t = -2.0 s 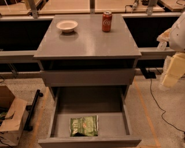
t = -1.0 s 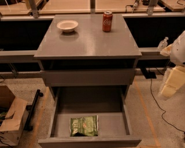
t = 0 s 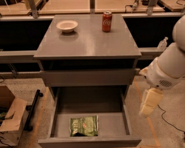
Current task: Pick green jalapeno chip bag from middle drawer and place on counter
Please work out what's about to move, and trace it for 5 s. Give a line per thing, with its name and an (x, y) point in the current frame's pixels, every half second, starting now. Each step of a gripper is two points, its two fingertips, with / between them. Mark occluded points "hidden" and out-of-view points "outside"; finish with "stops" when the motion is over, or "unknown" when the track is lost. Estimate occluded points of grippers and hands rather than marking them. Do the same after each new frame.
robot gripper: (143, 116)/(140, 113) (131, 127)/(128, 123) (125, 127)/(123, 123) (117, 125)/(115, 122) (109, 123)/(107, 120) (102, 121)/(100, 118) (95, 122)/(93, 119) (89, 125)/(88, 122) (85, 127)/(83, 124) (85, 128)/(83, 125) (84, 130)/(83, 127)

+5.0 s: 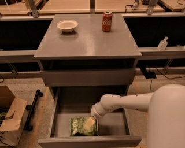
green jalapeno chip bag: (84, 126) (84, 126) (84, 127) (82, 126) (79, 124) (84, 113) (88, 103) (97, 102) (97, 103) (100, 96) (103, 84)
robot gripper: (84, 130)/(83, 127) (83, 132)/(82, 127) (83, 129)/(83, 125) (83, 124)/(82, 123) (80, 121)/(79, 119) (85, 111)/(84, 109) (90, 101)/(90, 99) (99, 99)/(97, 97) (99, 101)/(97, 99) (101, 93)/(100, 91) (105, 81)/(104, 78)

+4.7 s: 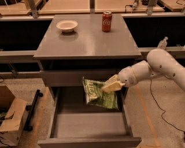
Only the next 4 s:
green jalapeno chip bag: (101, 94) (104, 79) (104, 70) (104, 64) (102, 52) (100, 39) (98, 28) (97, 26) (98, 37)
robot gripper: (102, 90)/(101, 88) (106, 76)/(105, 74) (107, 66)/(106, 64) (106, 60)/(105, 58) (105, 49)/(103, 47) (103, 36)/(102, 34) (101, 26)/(100, 24) (99, 25)/(98, 22) (96, 38)/(94, 35)

